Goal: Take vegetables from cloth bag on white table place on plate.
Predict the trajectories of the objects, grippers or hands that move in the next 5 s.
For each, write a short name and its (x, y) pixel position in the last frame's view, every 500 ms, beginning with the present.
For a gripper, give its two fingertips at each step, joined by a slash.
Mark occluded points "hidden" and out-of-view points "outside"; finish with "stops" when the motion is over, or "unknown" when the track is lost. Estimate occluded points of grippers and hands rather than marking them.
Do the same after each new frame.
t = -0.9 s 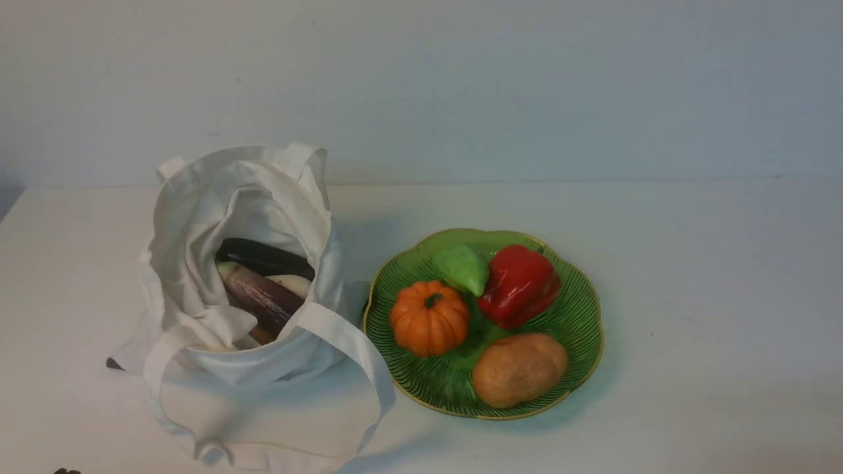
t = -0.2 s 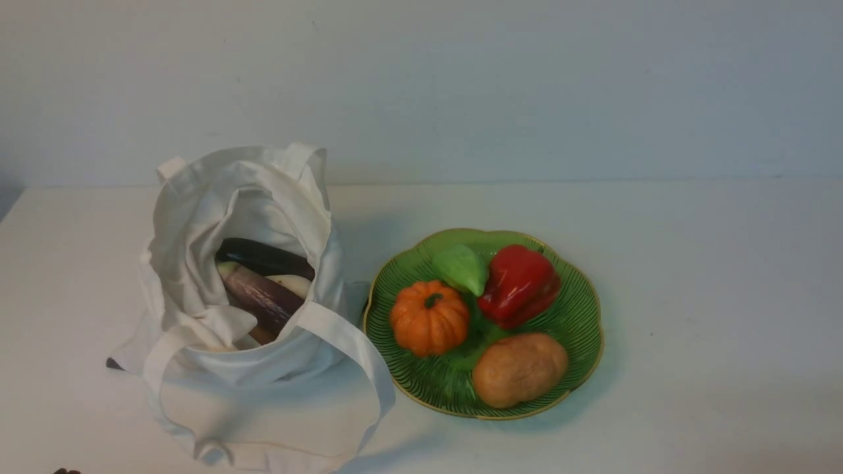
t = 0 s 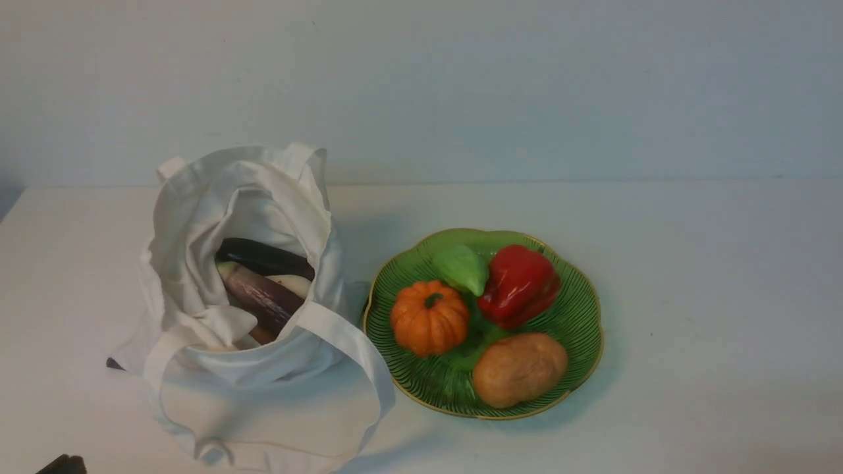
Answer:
purple eggplant: (267, 299) (267, 299) (267, 299) (267, 299) (267, 299) (265, 302) (253, 303) (254, 246) (302, 150) (439, 212) (487, 307)
robot's left gripper: outside outside (167, 244)/(167, 244) (254, 274)/(254, 274) (249, 290)/(280, 288) (223, 301)/(282, 285) (237, 295)/(270, 286) (220, 207)/(256, 198) (207, 114)/(247, 109) (478, 158)/(513, 178) (479, 272)/(515, 298)

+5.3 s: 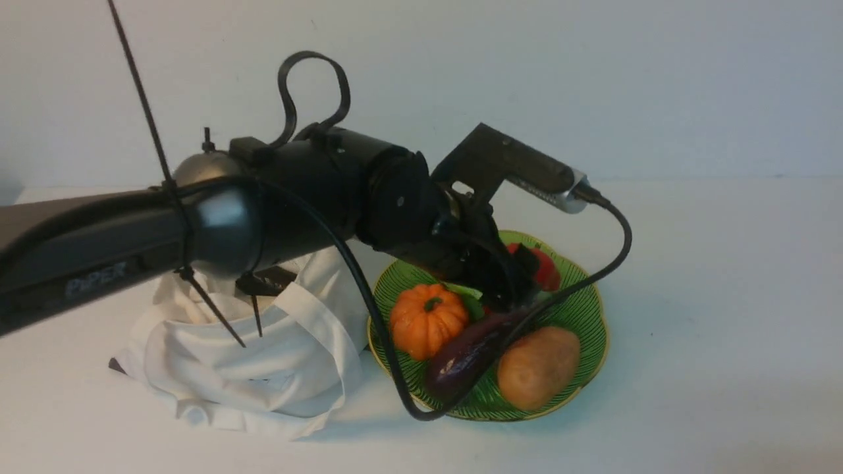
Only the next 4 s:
robot's left gripper: (471, 254)/(525, 289) (323, 69)/(324, 70) (164, 144)/(164, 144) (134, 130)/(134, 130) (42, 312)/(42, 312) outside outside stops

